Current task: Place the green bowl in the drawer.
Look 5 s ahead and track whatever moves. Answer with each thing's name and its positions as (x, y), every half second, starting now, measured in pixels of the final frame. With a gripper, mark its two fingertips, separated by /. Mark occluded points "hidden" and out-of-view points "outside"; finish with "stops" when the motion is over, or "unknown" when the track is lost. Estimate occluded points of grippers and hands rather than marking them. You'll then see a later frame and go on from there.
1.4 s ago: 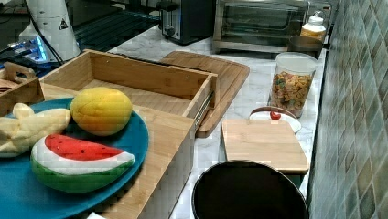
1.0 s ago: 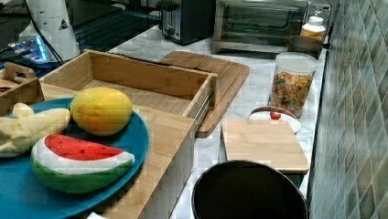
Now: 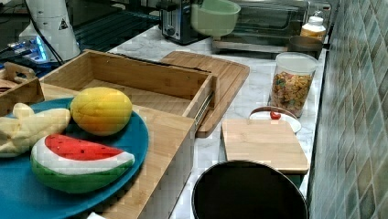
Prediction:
green bowl: (215, 16) (182, 38) (158, 51) (150, 53) (144, 66) (139, 79) (132, 84) (125, 90) (124, 94) (124, 97) (124, 99)
robot gripper: (193, 8)/(199, 7) (159, 35)/(166, 32) (135, 51)/(142, 48) (127, 52)/(134, 49) (121, 66)/(128, 63) (116, 80)/(123, 78) (109, 86)/(117, 84) (103, 92)/(110, 90) (102, 96)/(110, 94) (103, 99)/(110, 97) (102, 100)/(113, 99)

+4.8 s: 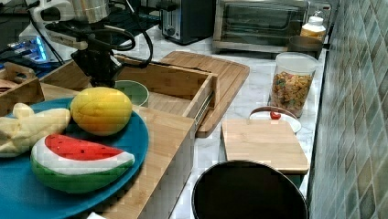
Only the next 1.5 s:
robot gripper: (104, 101)/(111, 99) (100, 99)/(116, 99) (95, 96)/(122, 99) (92, 94)/(126, 99)

